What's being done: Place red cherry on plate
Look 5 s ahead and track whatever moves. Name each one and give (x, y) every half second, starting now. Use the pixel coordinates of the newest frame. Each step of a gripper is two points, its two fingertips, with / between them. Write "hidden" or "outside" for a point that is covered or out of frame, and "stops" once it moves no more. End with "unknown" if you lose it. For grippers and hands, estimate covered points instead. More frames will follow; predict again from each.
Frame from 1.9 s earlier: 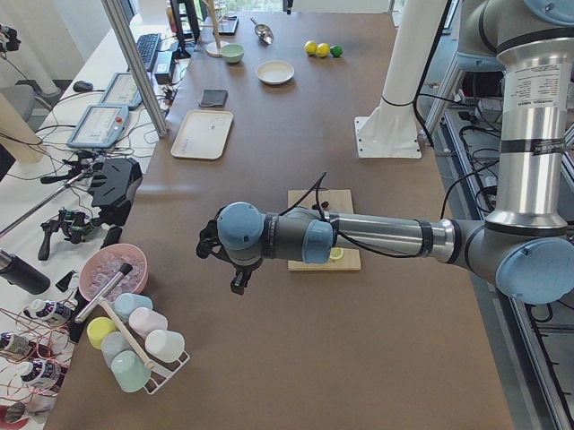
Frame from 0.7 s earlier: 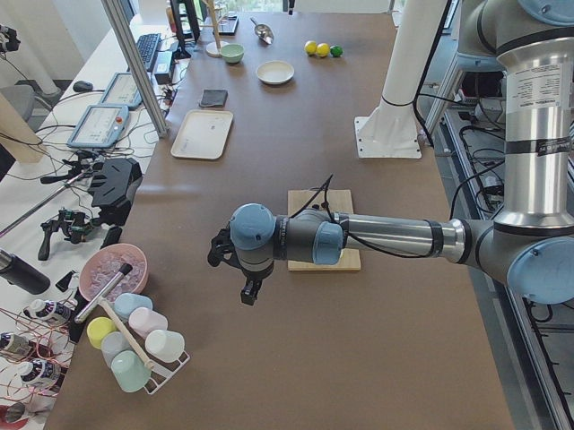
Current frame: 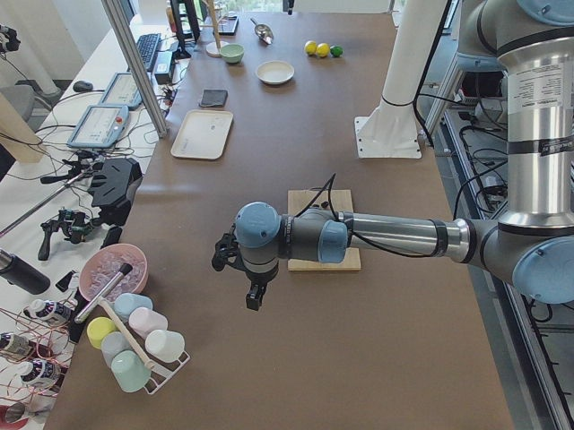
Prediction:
cream round plate: (274, 73) (274, 73) (274, 73) (274, 73) (274, 73) (274, 73) (274, 73) (274, 73) (273, 73) (277, 92) (283, 107)
left gripper: (249, 308)/(257, 310) (250, 302)/(257, 303) (251, 295)/(258, 297) (250, 289)/(257, 291) (247, 283)/(254, 285) (245, 279)/(251, 281) (246, 280)/(253, 282) (247, 281)/(254, 283) (248, 280)/(255, 282) (260, 246)/(266, 246) (278, 221)/(284, 221)
right gripper: (289, 14)/(291, 14) (289, 18)/(291, 18) (290, 21)/(291, 21) (286, 31)/(287, 30) (278, 45)/(279, 44) (272, 59)/(273, 57) (272, 64)/(273, 61) (272, 65)/(272, 63) (269, 64)/(270, 62) (277, 81)/(277, 79) (284, 96)/(284, 94)

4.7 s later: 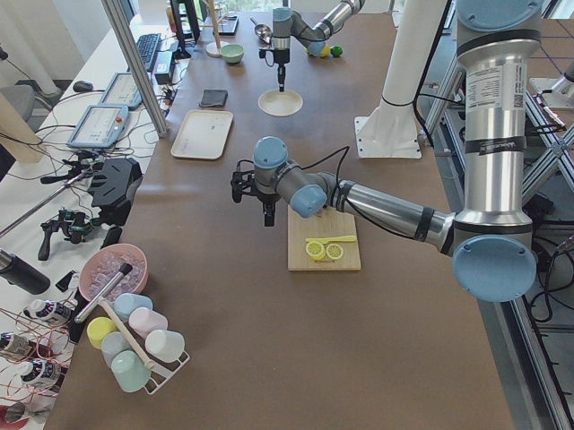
cream round plate: (280, 102) (286, 112) (292, 121) (294, 125) (296, 128) stops
dark red cherries: hidden hidden (321, 206) (321, 206) (321, 206) (318, 199) (311, 180) (304, 160) (299, 133) (295, 129) (291, 130)
left gripper: (266, 226)/(273, 226) (289, 217)/(295, 217) (310, 209)/(316, 210) (312, 210)/(319, 210) (314, 212)/(321, 210) (313, 204)/(320, 202) (307, 182)/(314, 182) (300, 161)/(307, 161) (293, 131)/(300, 131) stops
right gripper: (282, 91)/(282, 89) (287, 101)/(287, 99) (292, 110)/(292, 108) (291, 110)/(292, 108) (290, 110)/(291, 108) (285, 106)/(287, 105) (277, 96)/(278, 95) (268, 86)/(270, 85) (263, 78)/(265, 76) (262, 68)/(264, 66) (262, 57)/(264, 56)

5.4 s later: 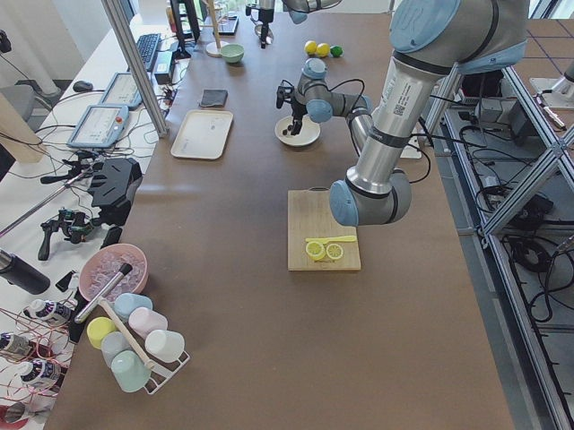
left gripper: (291, 134)/(297, 133) (270, 186)/(275, 187) (248, 238)/(254, 240) (234, 279)/(240, 282) (240, 293)/(246, 295) (245, 307)/(252, 309) (250, 317)/(258, 319) (254, 319)/(261, 320) stops
right gripper: (262, 48)/(264, 47) (266, 36)/(268, 36) (270, 25)/(272, 24) (274, 16)/(276, 16) (275, 14)/(277, 14) (276, 13)/(278, 13) (277, 12)/(279, 12) (276, 13)/(278, 13) stops

